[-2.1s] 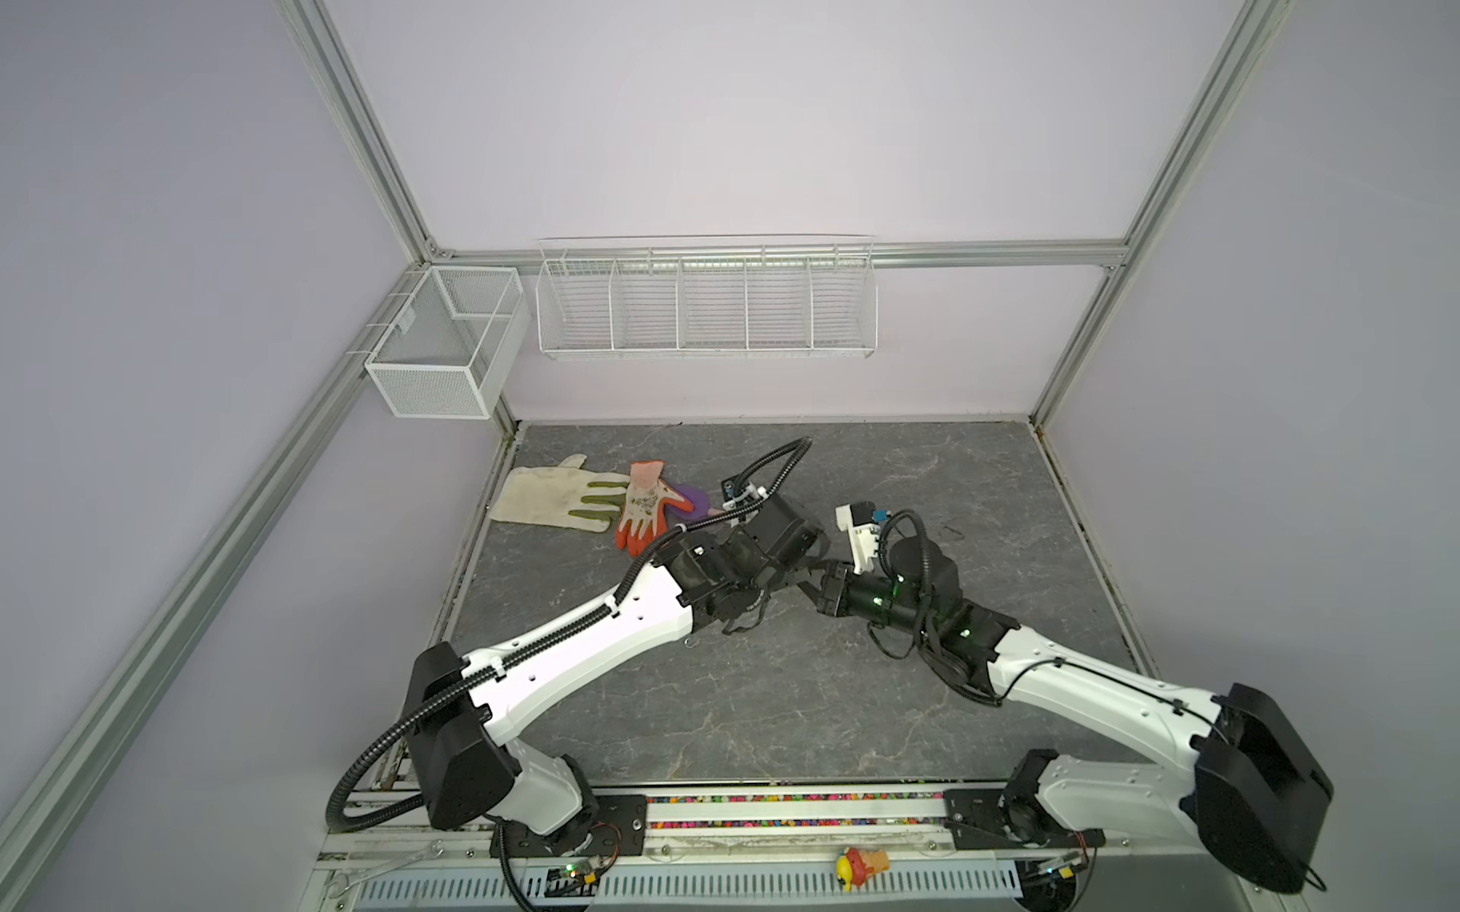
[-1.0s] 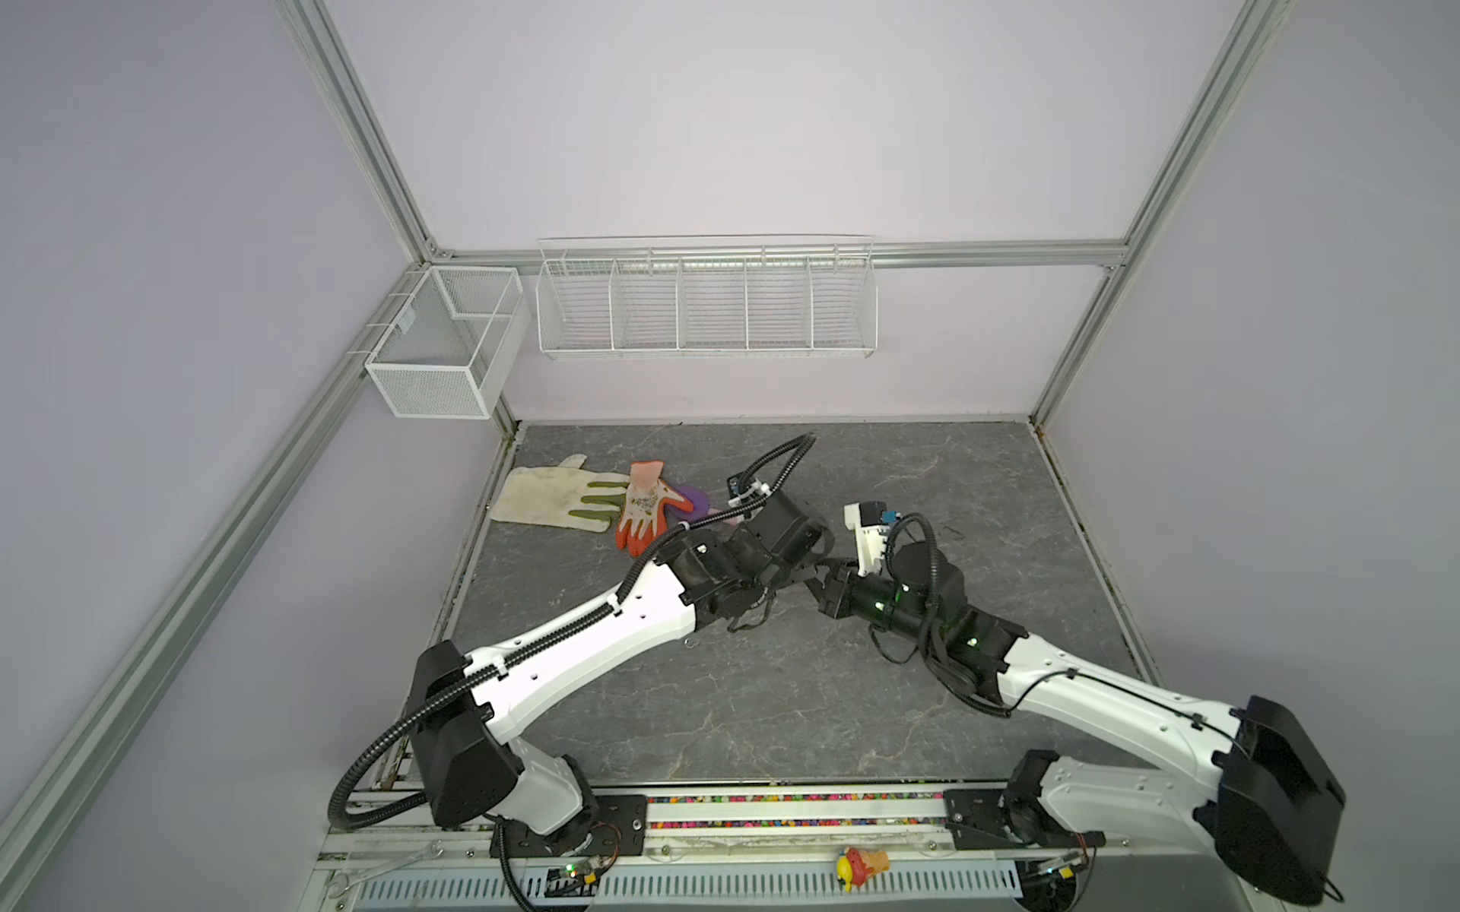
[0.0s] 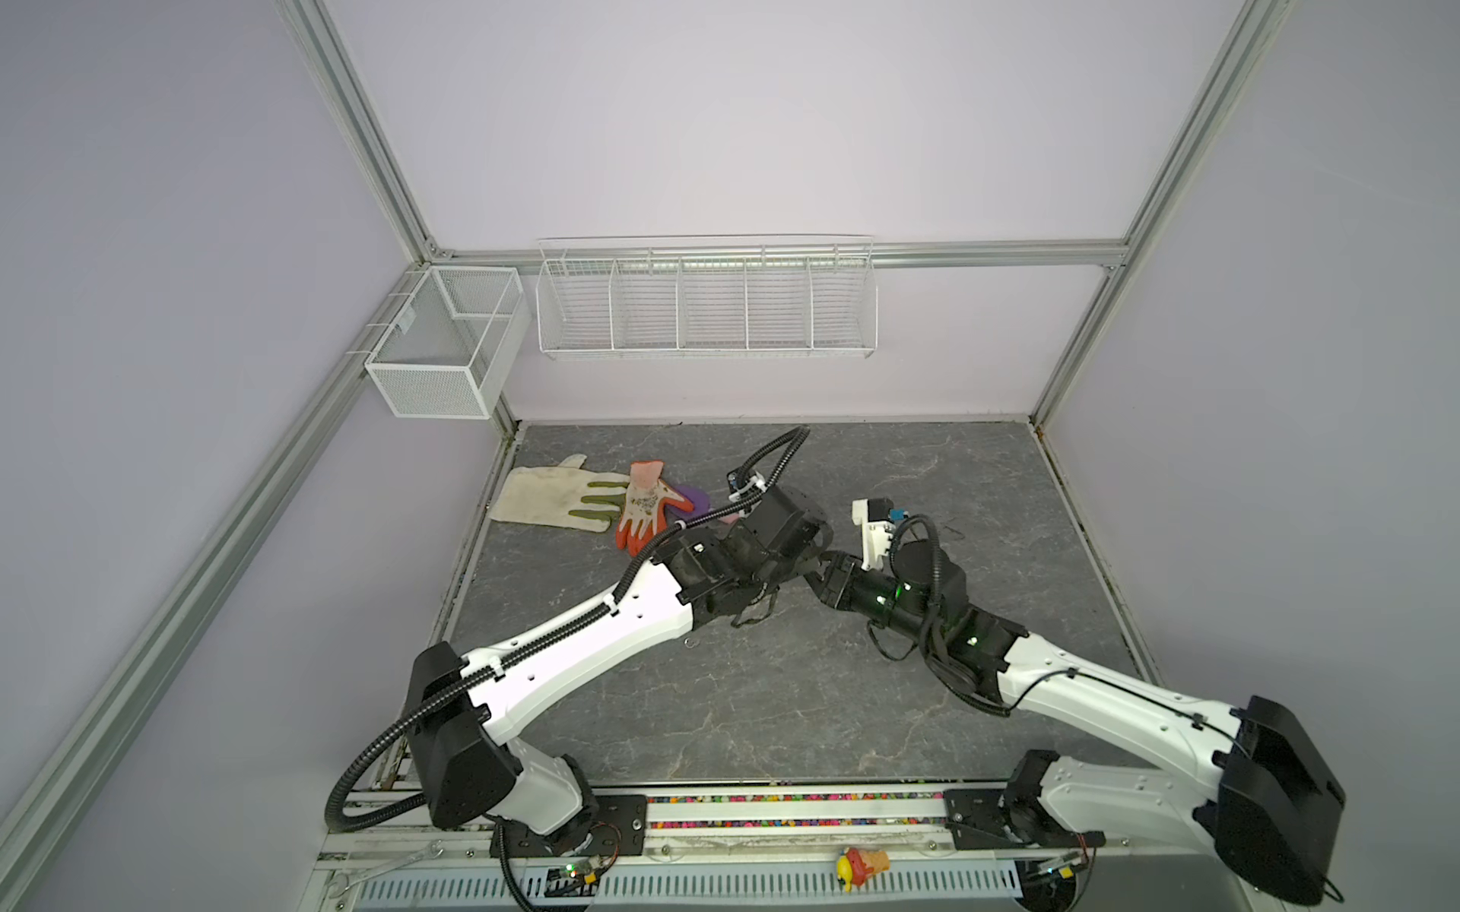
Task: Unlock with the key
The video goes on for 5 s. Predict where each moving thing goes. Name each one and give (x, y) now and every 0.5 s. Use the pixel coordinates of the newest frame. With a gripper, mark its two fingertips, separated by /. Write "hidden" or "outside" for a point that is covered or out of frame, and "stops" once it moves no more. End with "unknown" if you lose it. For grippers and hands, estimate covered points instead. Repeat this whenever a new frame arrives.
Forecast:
small silver key: hidden hidden hidden hidden hidden hidden (791, 538) (801, 548) (809, 556) stops
robot's left gripper: (789, 545)/(802, 540) (790, 544)/(803, 539) (791, 541)/(804, 536) (794, 522)/(805, 516) (793, 518)/(805, 512) (780, 519)/(793, 517) (782, 560)/(794, 566) (795, 571)/(806, 579) stops
robot's right gripper: (793, 556)/(799, 558) (792, 553)/(796, 553) (793, 549)/(794, 550) (793, 529)/(794, 529) (792, 526)/(793, 527) (819, 534)/(837, 531) (827, 548)/(872, 535) (815, 550)/(864, 532) (802, 545)/(853, 526) (806, 544)/(859, 525) (813, 545)/(867, 528)

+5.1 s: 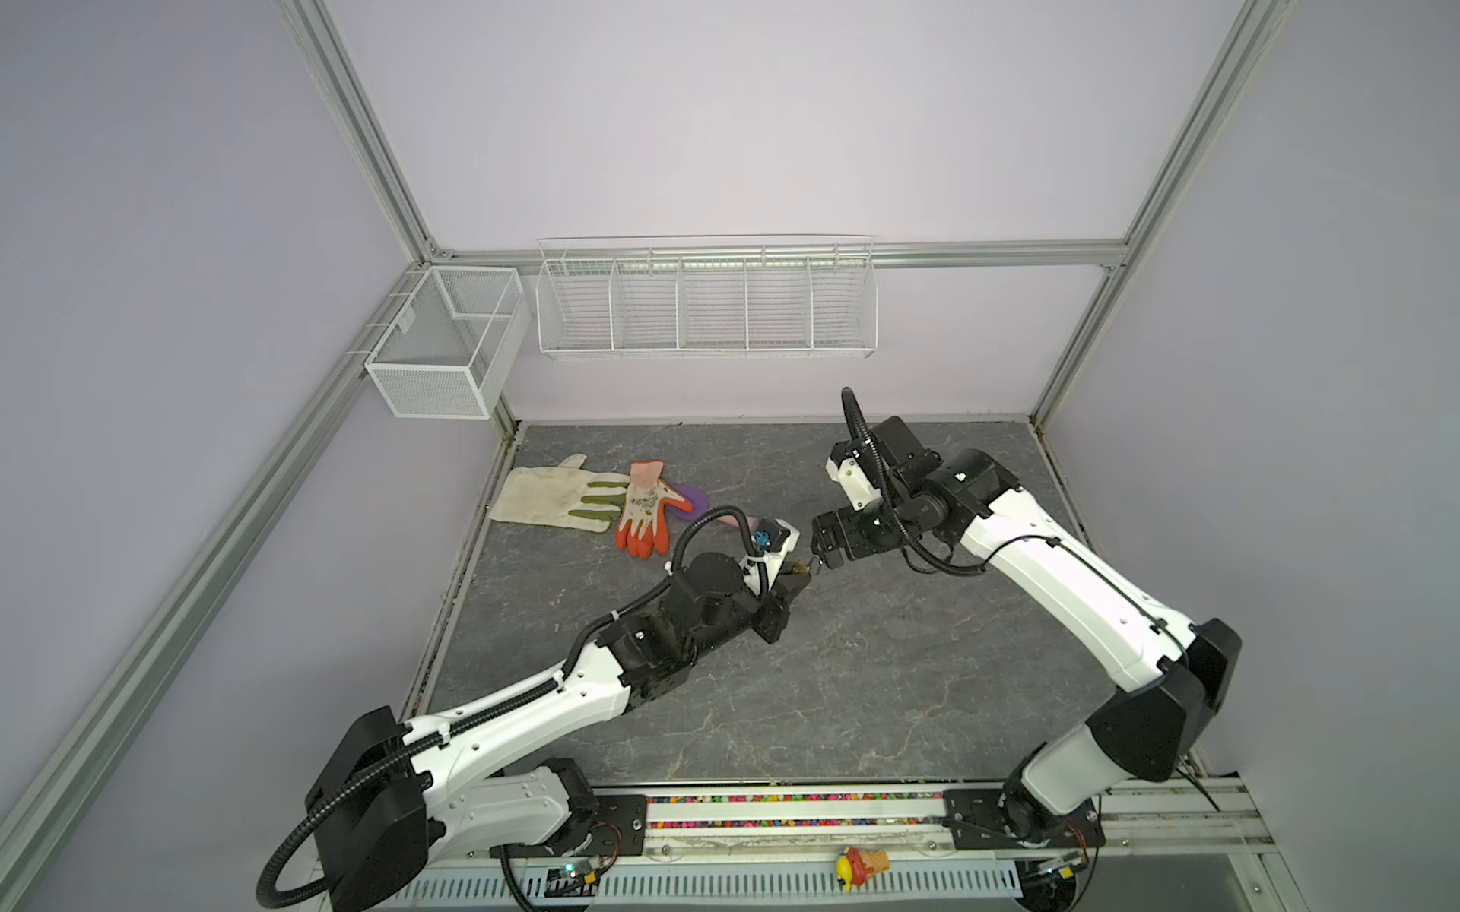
robot's left gripper: (795, 568)/(806, 576) (788, 563)/(800, 570) (795, 560)/(808, 562) (798, 572)/(810, 572) (800, 575)/(811, 574) (798, 577)/(820, 576) (768, 530)/(797, 525) (657, 546)/(690, 536) (578, 566)/(610, 549) (555, 578)/(585, 557) (550, 573)/(579, 551)
robot's right gripper: (815, 549)/(869, 533) (850, 561)/(907, 547) (881, 578)/(938, 581) (900, 573)/(954, 588) (904, 571)/(957, 588) (902, 570)/(954, 586) (876, 579)/(928, 586) (786, 623)/(840, 610) (691, 641)/(747, 621) (669, 642)/(724, 625) (682, 637)/(737, 621)

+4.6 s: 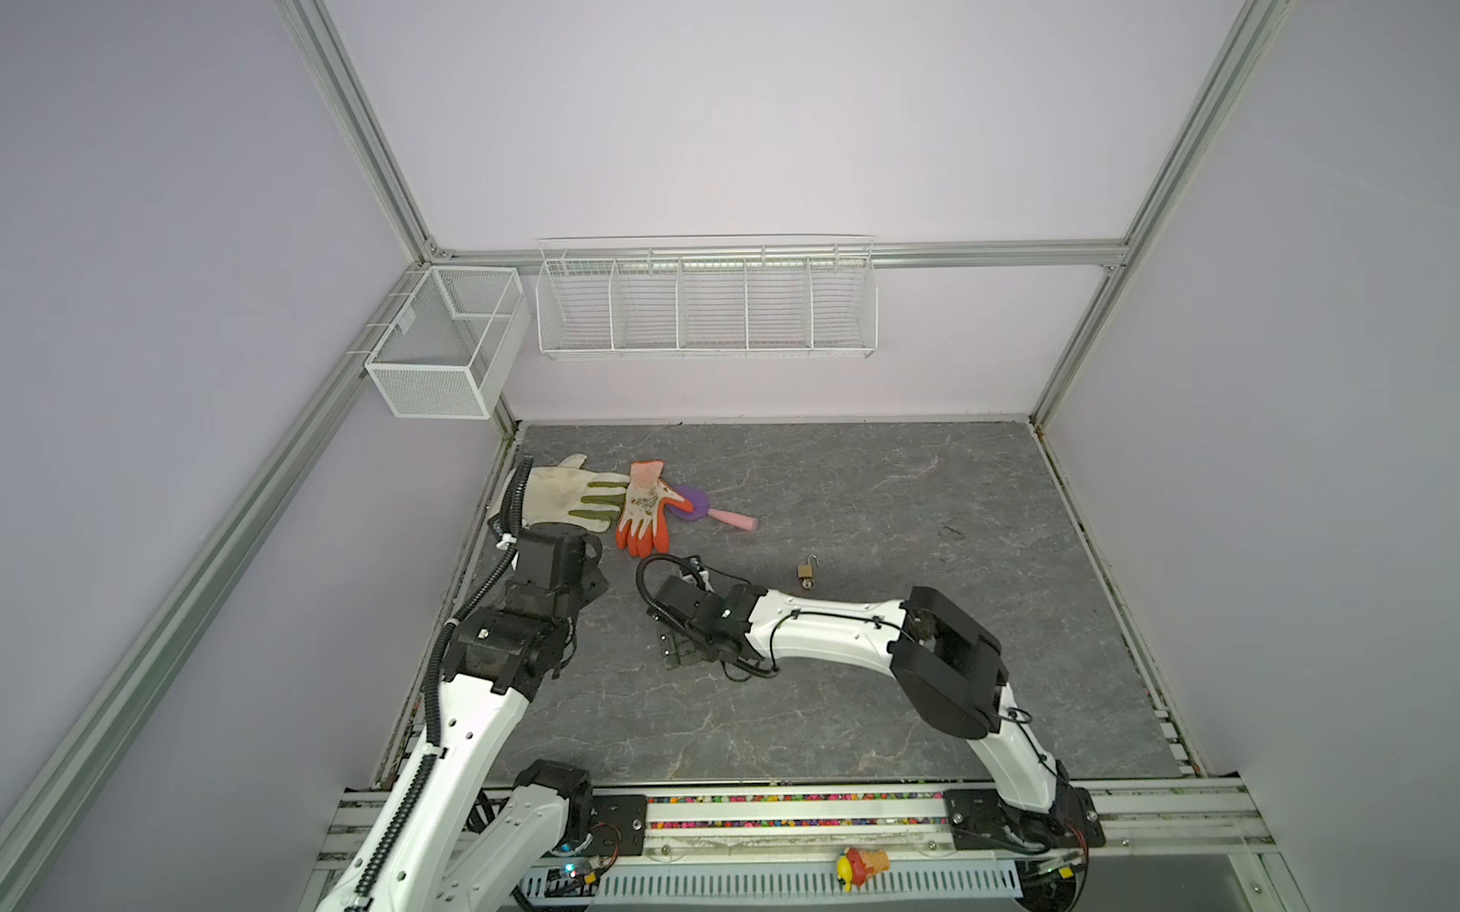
robot's left gripper: (552, 579)/(583, 558) (551, 573)/(580, 551) (560, 575)/(588, 553) (567, 571)/(595, 549) (570, 573)/(597, 550) (567, 578)/(593, 555) (567, 581)/(593, 558) (570, 580)/(595, 557) (572, 579)/(597, 556) (579, 581)/(602, 556) (623, 559)/(643, 536)
robot's right gripper: (671, 641)/(726, 624) (685, 637)/(740, 621) (716, 646)/(769, 630) (706, 641)/(750, 625) (688, 648)/(720, 627) (688, 656)/(711, 638) (699, 653)/(712, 642) (707, 649)/(713, 645) (716, 649)/(718, 647) (735, 628)/(737, 626) (768, 592)/(770, 591)

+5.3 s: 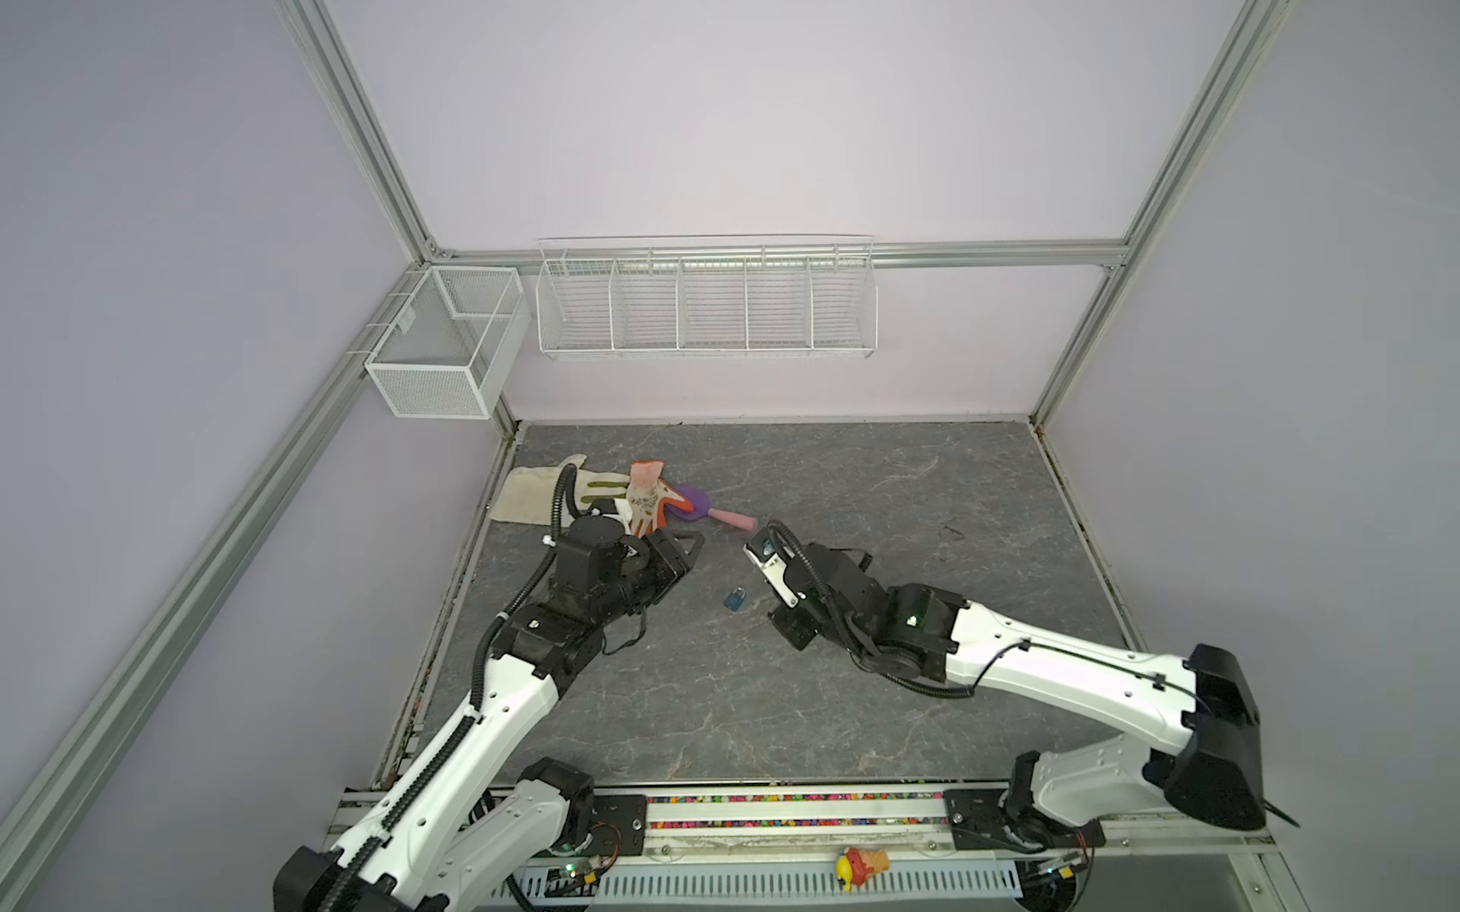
robot's left gripper: (682, 558)/(701, 537) (730, 553)/(745, 537) (742, 553)/(752, 544) (745, 554)/(747, 553) (743, 549)/(745, 548) (752, 496)/(754, 496) (779, 481)/(781, 483) stops
robot's right gripper: (772, 584)/(774, 582) (759, 579)/(760, 577) (747, 576)/(749, 574) (745, 576)/(747, 574) (740, 585)/(757, 565) (777, 545)/(797, 530) (774, 508)/(780, 502) (772, 509)/(777, 505) stops

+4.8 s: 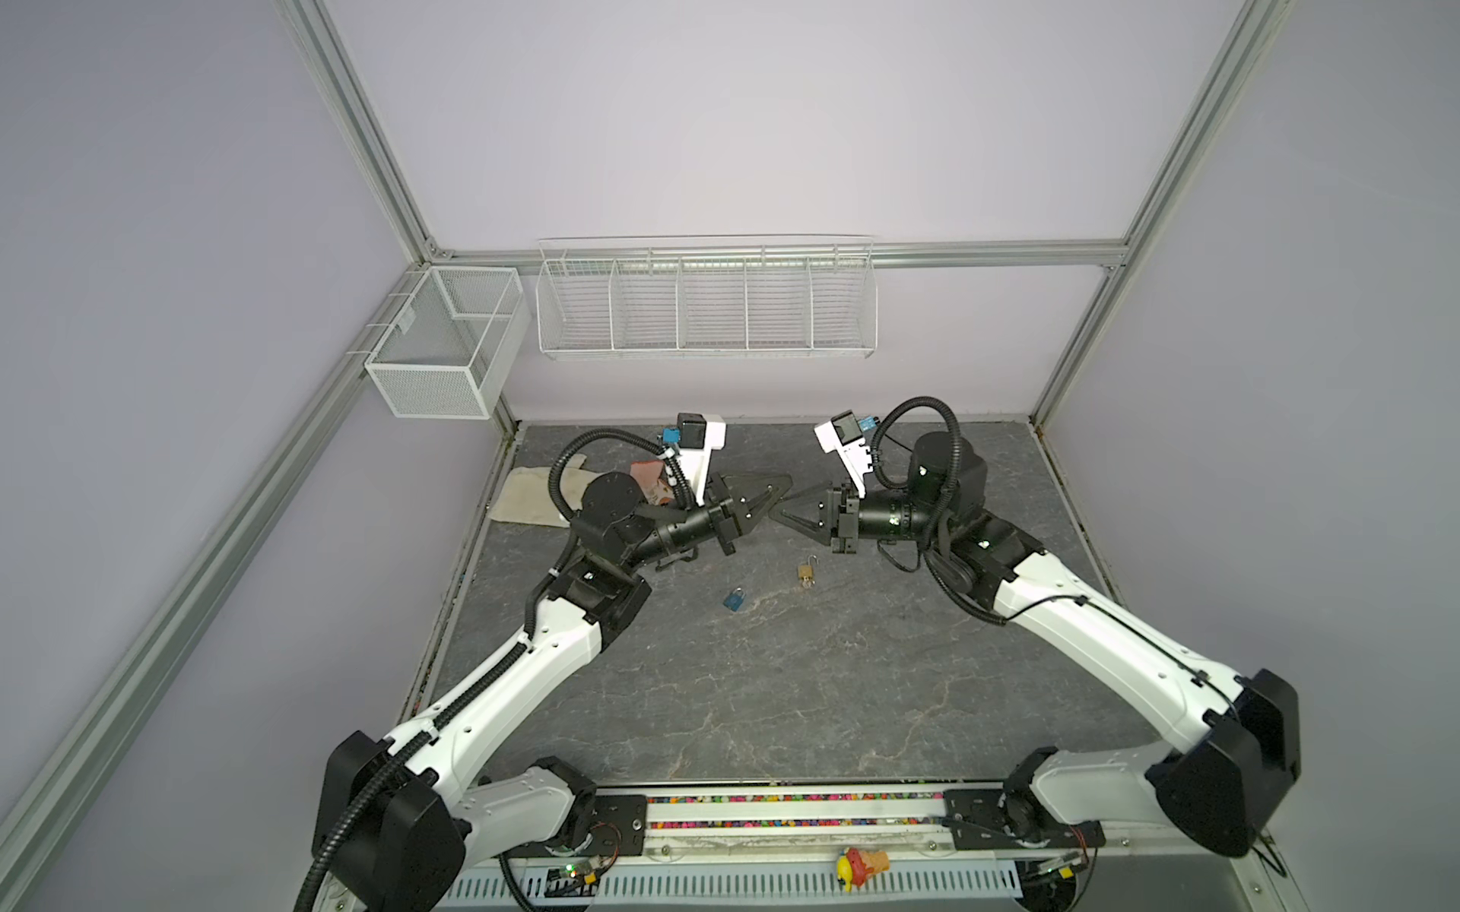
small silver key: (766, 511) (780, 504) (803, 549) (821, 577) stops
robot's left gripper: (789, 481)/(790, 482) (781, 473)/(792, 486) (719, 510)/(748, 509) (718, 562)/(750, 561) (727, 589)/(758, 591) (725, 604)/(756, 605) (723, 607)/(750, 607) (717, 605)/(740, 603) stops
robot's right gripper: (769, 510)/(769, 510) (779, 507)/(780, 507) (802, 568)/(802, 567) (821, 594)/(822, 594) stops

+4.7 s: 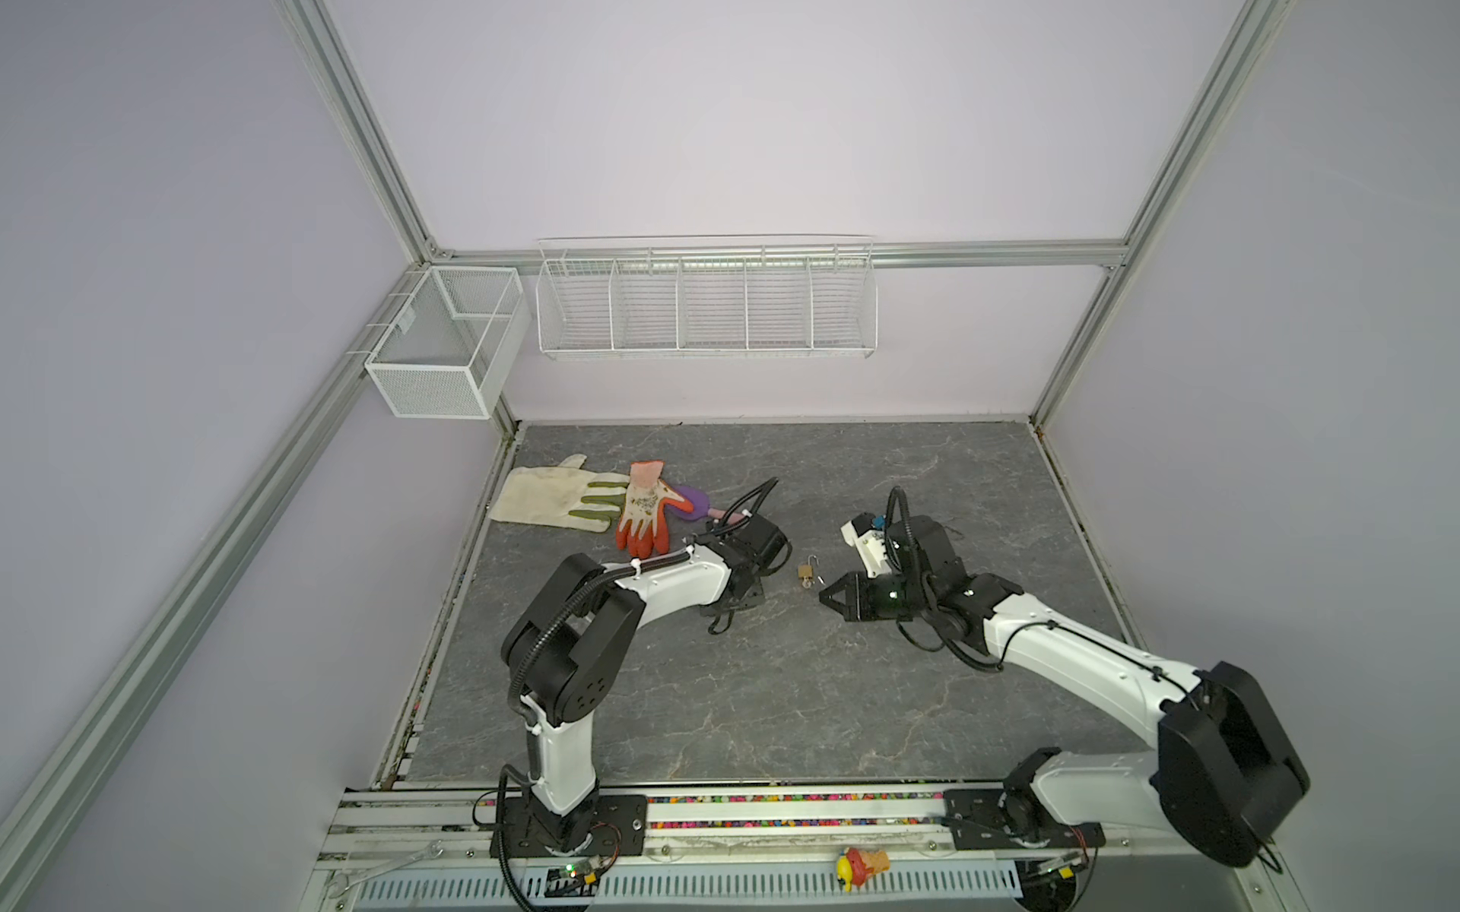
small silver key: (821, 579) (821, 579) (821, 579) (822, 578) (823, 575) (795, 571) (760, 567) hidden hidden hidden hidden
robot's left gripper: (719, 600)/(740, 596) (718, 601)/(738, 597) (718, 602)/(737, 599) (720, 602)/(732, 600) (720, 598)/(732, 596) (728, 562)/(740, 557) (734, 539)/(747, 534) stops
robot's right gripper: (820, 598)/(821, 598) (820, 598)/(821, 598) (820, 598)/(821, 598) (820, 598)/(821, 598) (822, 594)/(823, 594) (799, 602)/(800, 602) (755, 598)/(756, 598) (732, 574)/(733, 575) stops

